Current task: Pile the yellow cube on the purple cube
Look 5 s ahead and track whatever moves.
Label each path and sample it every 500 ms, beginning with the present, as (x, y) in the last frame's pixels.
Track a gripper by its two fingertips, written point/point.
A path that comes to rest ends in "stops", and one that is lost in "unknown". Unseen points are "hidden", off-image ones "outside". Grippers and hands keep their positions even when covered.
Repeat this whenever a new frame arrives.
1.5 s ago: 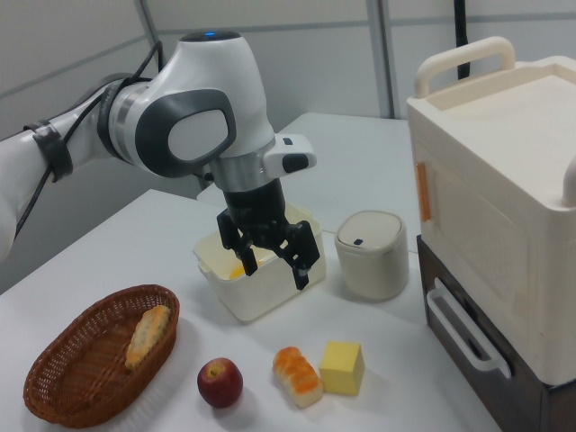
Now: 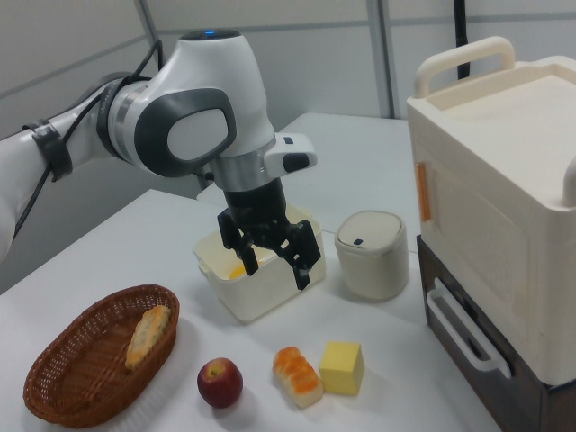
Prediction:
yellow cube: (342, 368) (342, 368) (342, 368) (342, 368) (342, 368) (342, 368) (342, 368) (352, 381) (369, 403) (385, 424) hidden
gripper: (303, 286)/(256, 273) (303, 286)/(256, 273) (303, 286)/(256, 273) (305, 288)/(258, 276) (342, 317)/(296, 305) (361, 350)/(315, 340) (364, 364)/(322, 359) (358, 348)/(330, 344) (381, 406)/(348, 394) outside outside

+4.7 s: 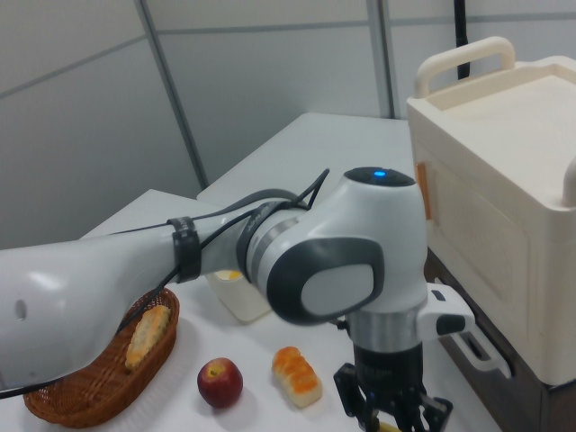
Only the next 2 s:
gripper: outside outside outside outside (385, 335)/(323, 329)

